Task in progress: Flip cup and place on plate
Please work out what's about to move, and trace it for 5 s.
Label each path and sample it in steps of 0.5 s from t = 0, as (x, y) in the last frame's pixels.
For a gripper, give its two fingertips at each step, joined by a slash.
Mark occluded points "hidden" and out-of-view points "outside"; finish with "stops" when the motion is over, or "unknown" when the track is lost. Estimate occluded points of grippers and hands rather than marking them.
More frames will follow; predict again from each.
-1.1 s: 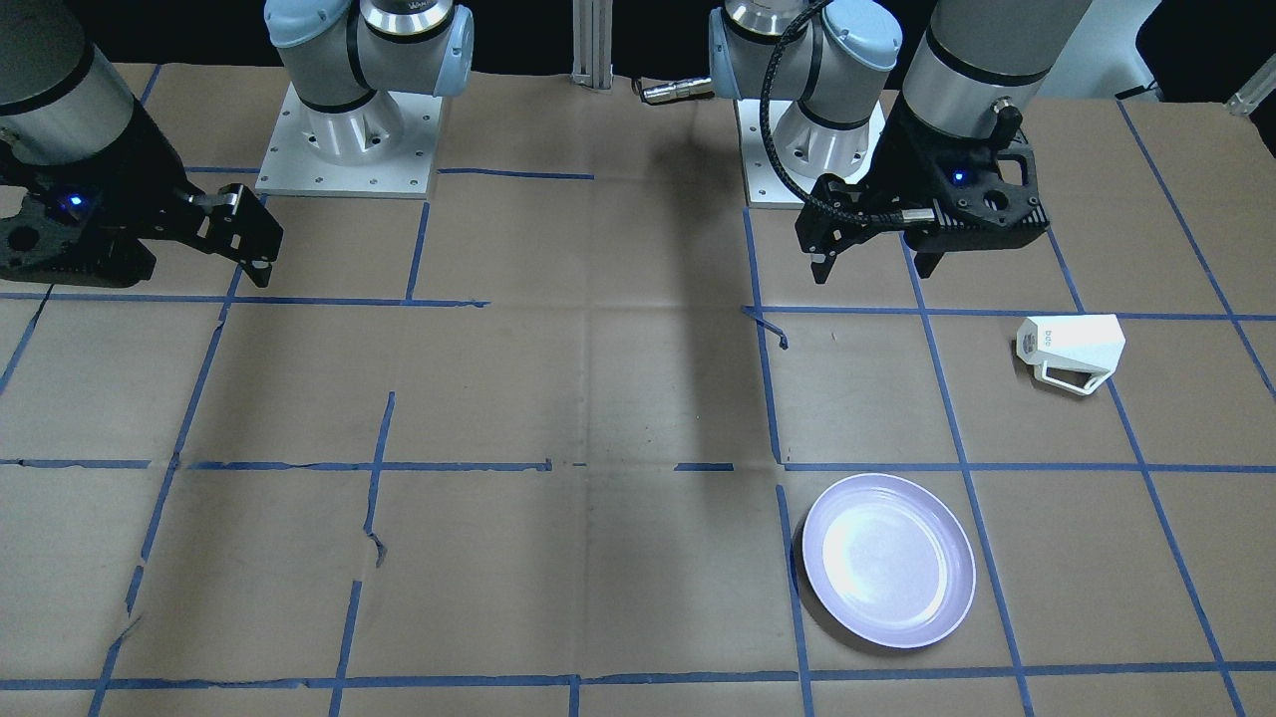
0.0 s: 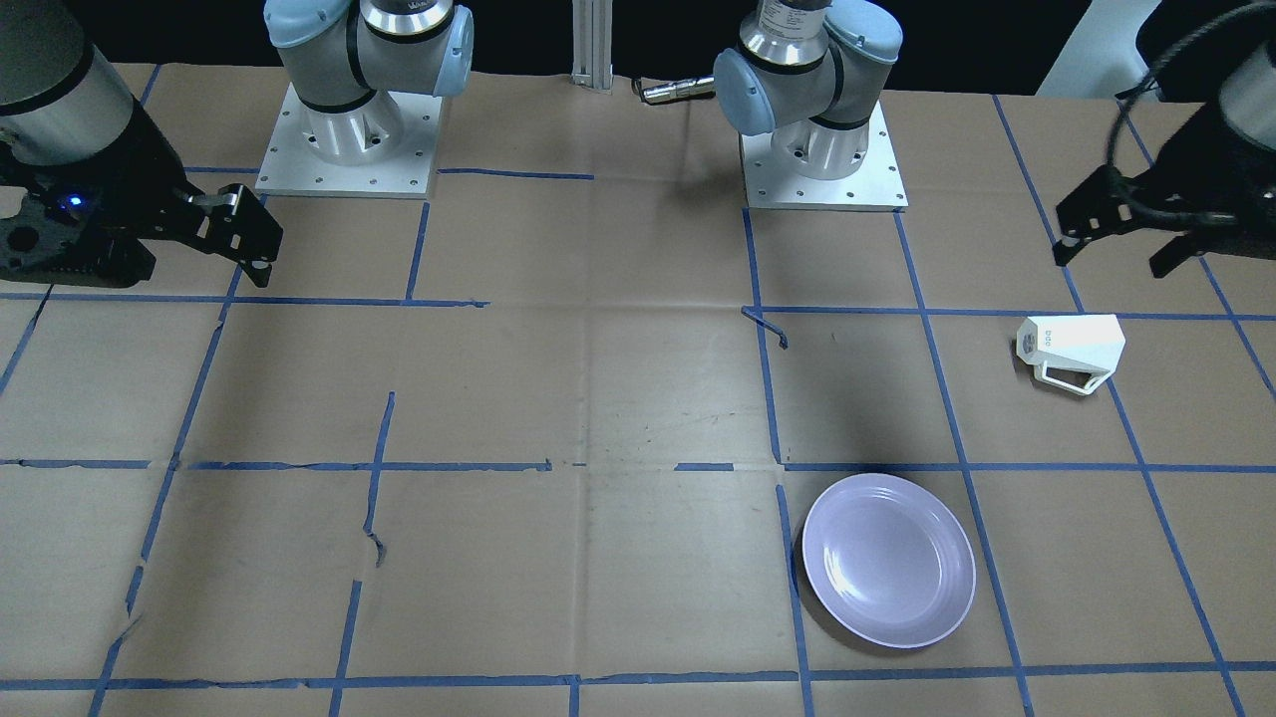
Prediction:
white faceted cup: (1071, 349) (1071, 349) (1071, 349) (1071, 349) (1080, 346) (1092, 343) (1085, 356) (1026, 418) (968, 478) (916, 520) (893, 524)
robot's left gripper: (1142, 274)/(1052, 264) (1206, 302)/(1143, 282) (1185, 351)/(1146, 323) (1125, 353)/(1105, 324) (1093, 341)/(1084, 322) (1104, 326)/(1103, 323) (1110, 317)/(1108, 315) (1036, 360)/(1032, 358) (940, 447)/(936, 445) (889, 489)/(886, 488) (887, 505)/(868, 496)

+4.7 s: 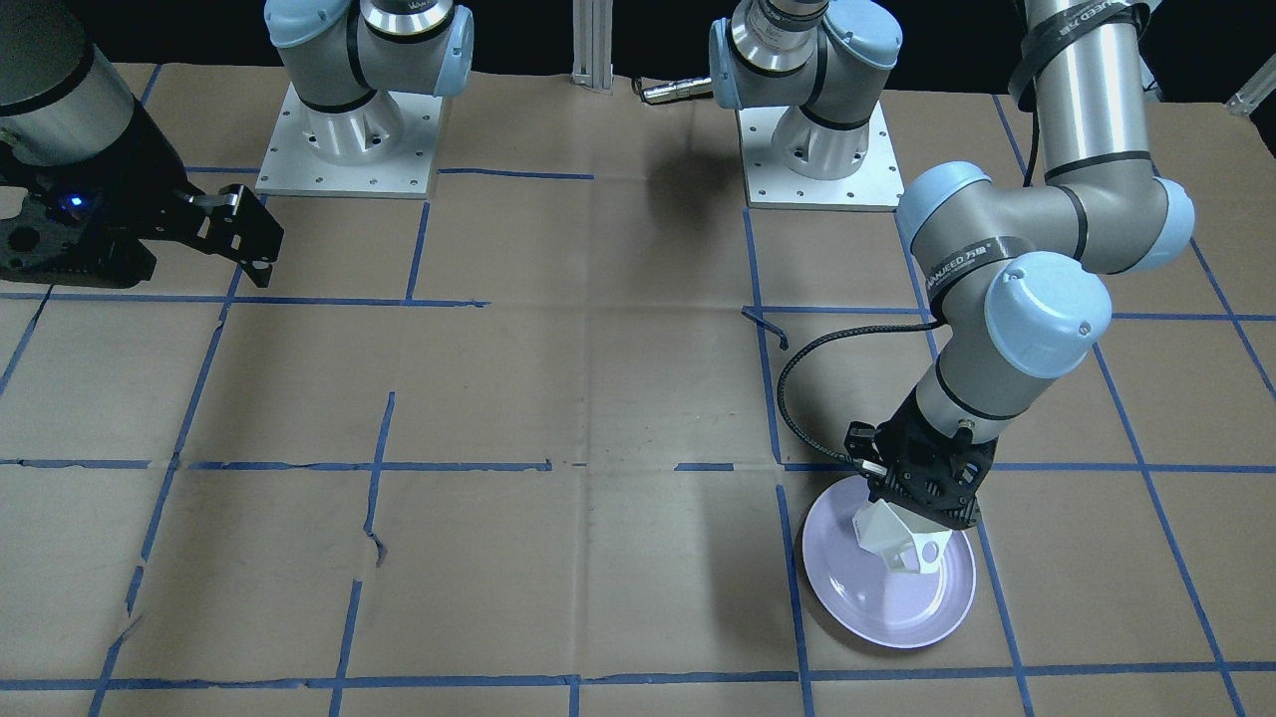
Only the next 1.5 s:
white faceted cup: (899, 534) (889, 519) stops
robot's left gripper: (880, 497)/(876, 495) (899, 507)/(865, 492) (938, 470)/(854, 439) (962, 350)/(867, 338)

